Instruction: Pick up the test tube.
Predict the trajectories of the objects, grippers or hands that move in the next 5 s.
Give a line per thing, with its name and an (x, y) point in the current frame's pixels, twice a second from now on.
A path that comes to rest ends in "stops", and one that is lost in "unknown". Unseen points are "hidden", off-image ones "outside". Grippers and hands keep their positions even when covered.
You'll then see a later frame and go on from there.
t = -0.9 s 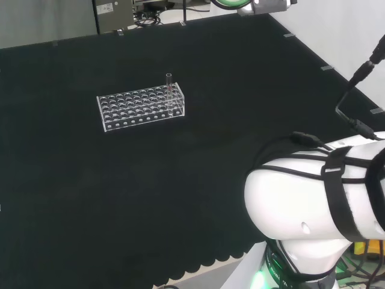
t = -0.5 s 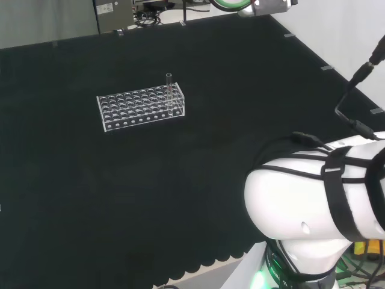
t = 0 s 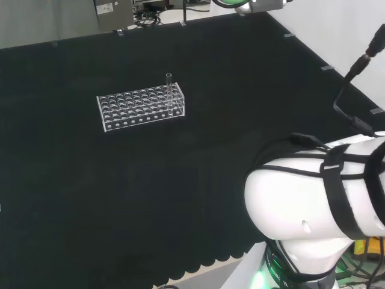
robot's hand: outside outside (181, 2) (180, 17) (179, 40) (172, 55) (168, 70) (171, 77) (170, 79) (170, 82) (171, 83)

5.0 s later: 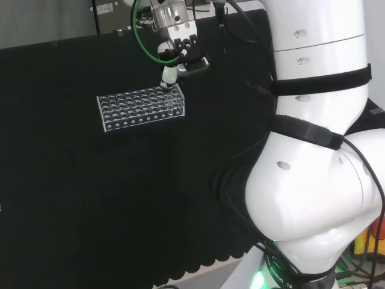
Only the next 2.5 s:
clear glass test tube: (170, 95) (170, 95) (169, 95) (168, 92) (167, 86) (167, 76)
robot's hand: (171, 83) (170, 85) (163, 85) (166, 83) (168, 76) (171, 62)

